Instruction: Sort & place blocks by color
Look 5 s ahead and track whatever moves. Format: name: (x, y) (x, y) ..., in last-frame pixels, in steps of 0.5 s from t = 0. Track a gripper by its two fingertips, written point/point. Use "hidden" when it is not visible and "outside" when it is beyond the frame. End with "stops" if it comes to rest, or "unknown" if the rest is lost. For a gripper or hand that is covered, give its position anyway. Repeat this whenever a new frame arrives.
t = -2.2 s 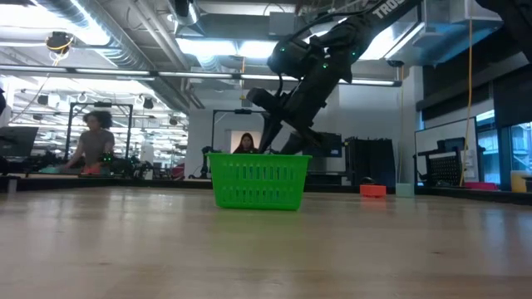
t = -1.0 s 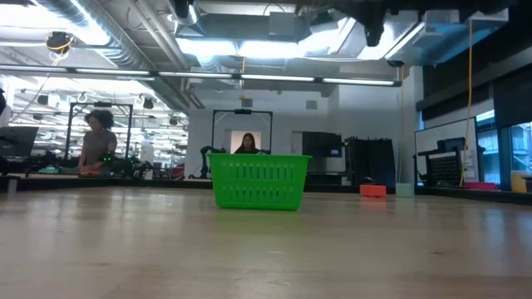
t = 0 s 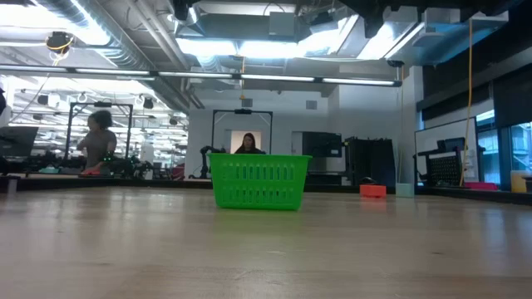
robot's left gripper: outside outside (56, 72)/(42, 37) outside outside outside outside outside (207, 8)/outside outside outside

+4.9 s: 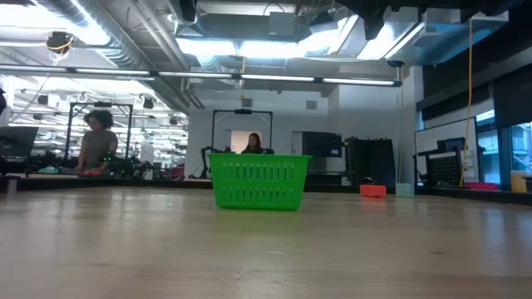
purple block: hidden hidden (260, 127) (257, 173) (256, 179) hidden hidden hidden hidden hidden hidden
robot's left gripper: outside (258, 37)/(262, 31) (268, 123)/(274, 120) (262, 174)/(270, 171) (257, 176)/(268, 173) (256, 163)/(271, 158) (261, 27)/(268, 14) outside outside outside outside
robot's right gripper: outside outside outside outside outside outside outside outside outside (342, 56)/(354, 71) (388, 136)/(407, 138)

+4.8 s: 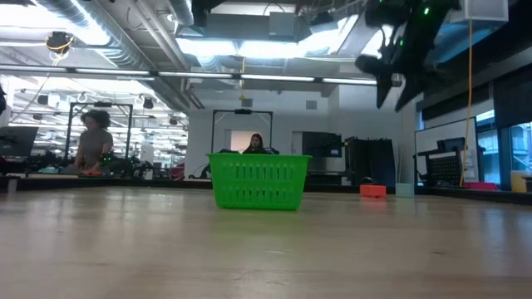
pale green block: (405, 190) (405, 190) (405, 190) (406, 190) (407, 190) (408, 190) (404, 168) (379, 113) (346, 50) (344, 43) (313, 34)
robot's right gripper: (378, 109)/(396, 112) (407, 167)/(428, 169) (394, 173)/(414, 177) (394, 179)/(414, 182) (395, 188)/(416, 190) (398, 188)/(416, 190) (398, 182)/(411, 182) (370, 106)/(379, 110) (344, 41)/(348, 51) (343, 37)/(347, 48) (317, 22)/(319, 36)

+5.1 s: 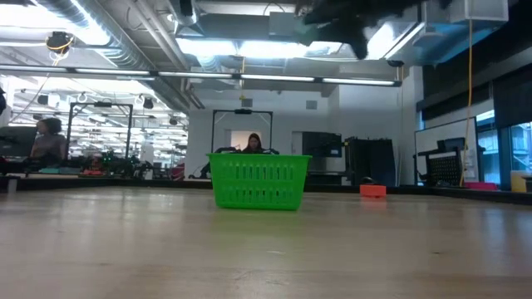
pale green block: (305, 32) (278, 118) (269, 169) (269, 170) hidden hidden hidden hidden hidden hidden hidden
robot's left gripper: outside outside outside outside outside outside outside outside (141, 49)/(132, 13) outside outside
robot's right gripper: (304, 24)/(306, 37) (262, 115)/(268, 122) (266, 167)/(272, 170) (265, 167)/(273, 171) (266, 143)/(276, 152) (336, 88)/(338, 109) outside/(323, 18) outside/(323, 18) outside/(323, 18) outside/(323, 21) outside/(323, 26)

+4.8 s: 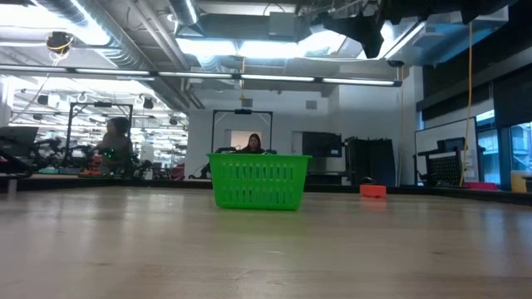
pale green block: hidden hidden hidden hidden hidden hidden hidden (240, 7) (254, 31) (269, 54) (265, 119)
robot's left gripper: outside outside outside outside outside outside (178, 14)/(180, 0) (256, 2)/outside outside (278, 42)/(283, 32) (275, 144)/(282, 141)
robot's right gripper: outside/(323, 25) outside/(324, 27) outside/(324, 27) outside/(324, 27) outside/(324, 27) outside/(324, 27) outside/(323, 30) outside/(323, 28) outside/(323, 28) outside outside

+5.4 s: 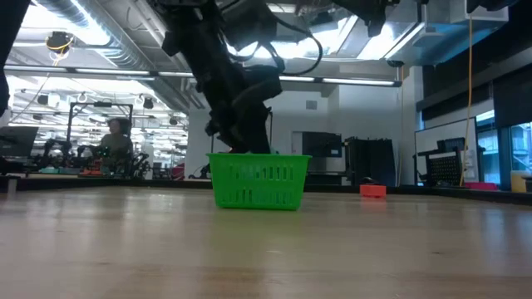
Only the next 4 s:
robot's left gripper: (261, 163)/(268, 161) (255, 162)/(269, 160) (254, 20)/(261, 2) (221, 1)/outside stops
robot's right gripper: outside outside outside outside outside outside (328, 11)/(337, 42) (357, 135)/(383, 139) (360, 176)/(387, 173)

